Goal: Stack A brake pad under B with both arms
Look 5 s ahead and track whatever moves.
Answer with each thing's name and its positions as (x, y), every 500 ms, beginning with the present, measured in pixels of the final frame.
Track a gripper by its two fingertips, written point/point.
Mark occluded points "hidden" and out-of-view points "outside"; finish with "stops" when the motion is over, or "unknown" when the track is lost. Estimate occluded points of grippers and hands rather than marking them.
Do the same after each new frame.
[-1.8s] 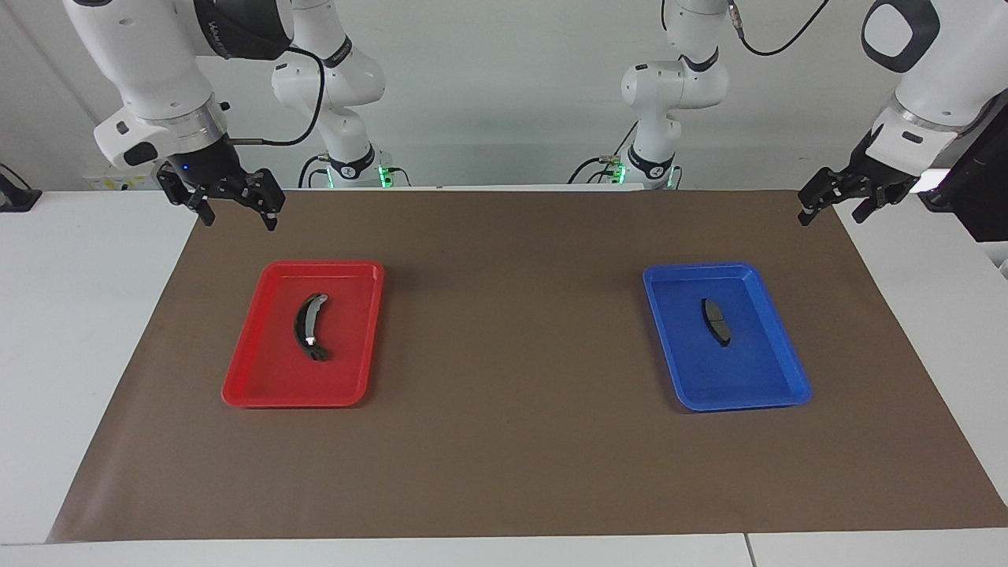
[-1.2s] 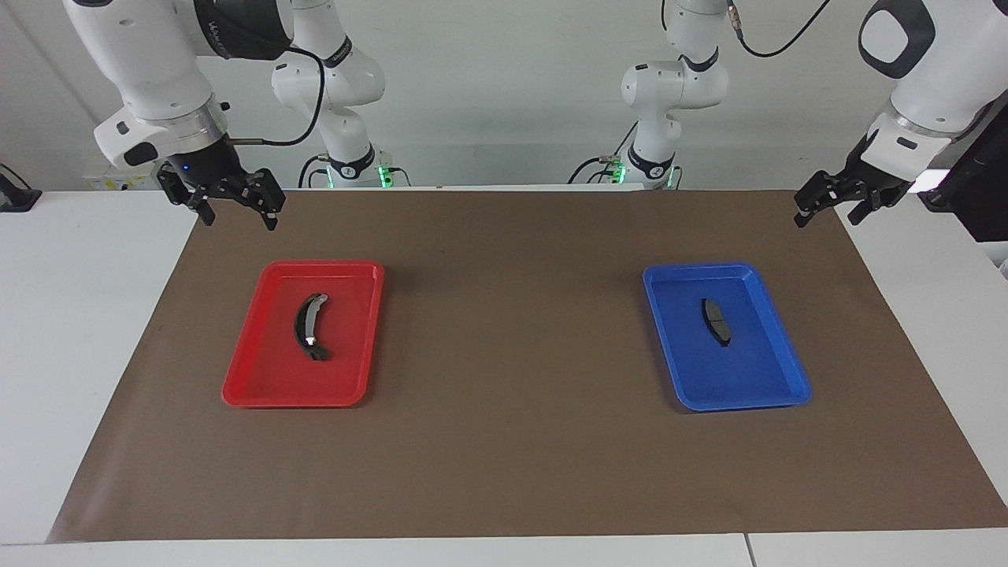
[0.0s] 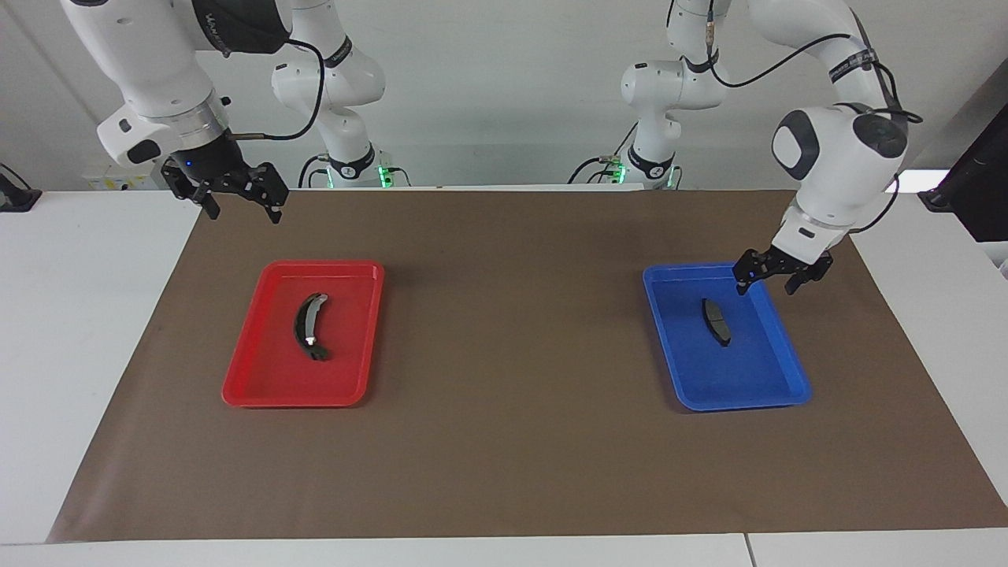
small dark brake pad: (717, 321) (717, 321) (717, 322) (721, 322) (677, 323) (591, 333) (554, 340) (535, 343) stops
long curved brake shoe: (312, 326) (312, 326) (312, 326) (312, 326) (312, 326) (312, 326) (312, 326) (313, 326) (329, 323) (414, 319) (492, 319)
robot's left gripper: (746, 290)/(791, 288) (713, 322)/(753, 321) (708, 324)/(739, 323) (716, 324)/(733, 323) (679, 322)/(697, 321) (582, 333)/(600, 332) (529, 343)/(546, 342) (516, 340)/(548, 339) (573, 343)/(616, 337) (689, 293)/(737, 289) (777, 236)/(829, 236)
robot's right gripper: (216, 214)/(273, 218) (216, 214)/(274, 218) (234, 248)/(288, 252) (272, 307)/(319, 305) (286, 323)/(330, 320) (285, 328)/(327, 325) (293, 333)/(322, 331) (298, 335)/(318, 333) (314, 329)/(334, 327) (388, 317)/(409, 316) (480, 322)/(500, 321)

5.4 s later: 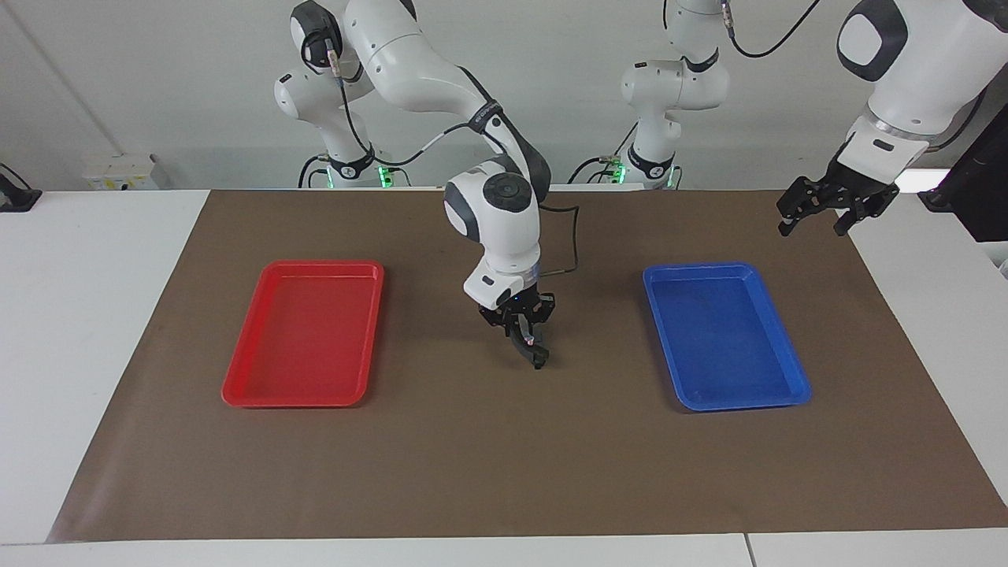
robot's left gripper: (790, 230)/(841, 229) (797, 226)/(849, 224) (803, 226)/(854, 223) (803, 225)/(853, 223) (803, 225)/(853, 223) (824, 222)/(874, 219) stops
robot's right gripper: (508, 334)/(528, 333) (516, 341)/(535, 340) (519, 347)/(538, 345) (518, 347)/(538, 346) (518, 348)/(537, 346) (516, 349)/(535, 348) (516, 349)/(535, 348) (509, 347)/(548, 344) (484, 347)/(529, 346) (374, 330)/(426, 334) (252, 280)/(307, 287)

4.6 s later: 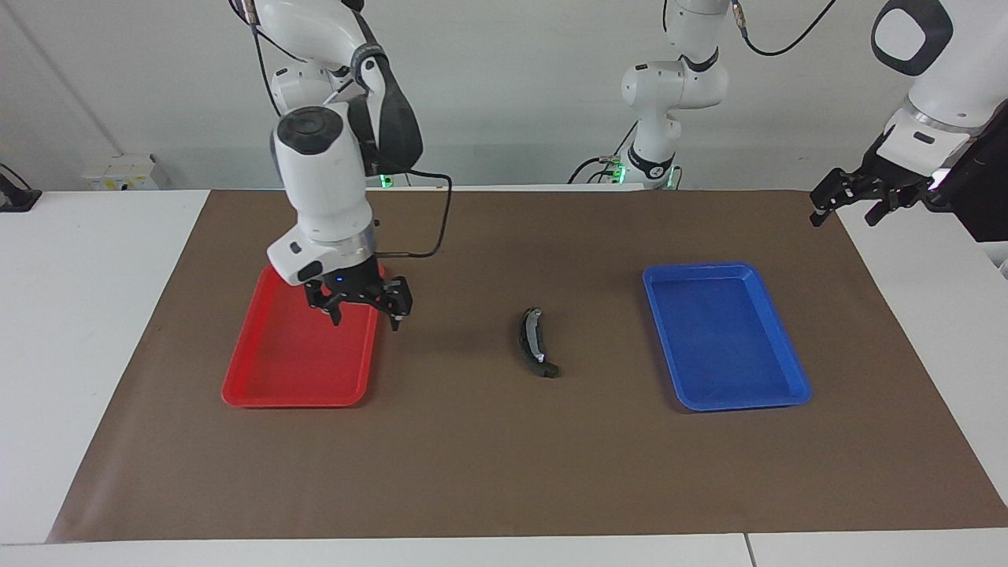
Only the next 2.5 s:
robot's right gripper: (339, 322)/(393, 327) (232, 267)/(287, 275) (204, 222)/(260, 230) stops

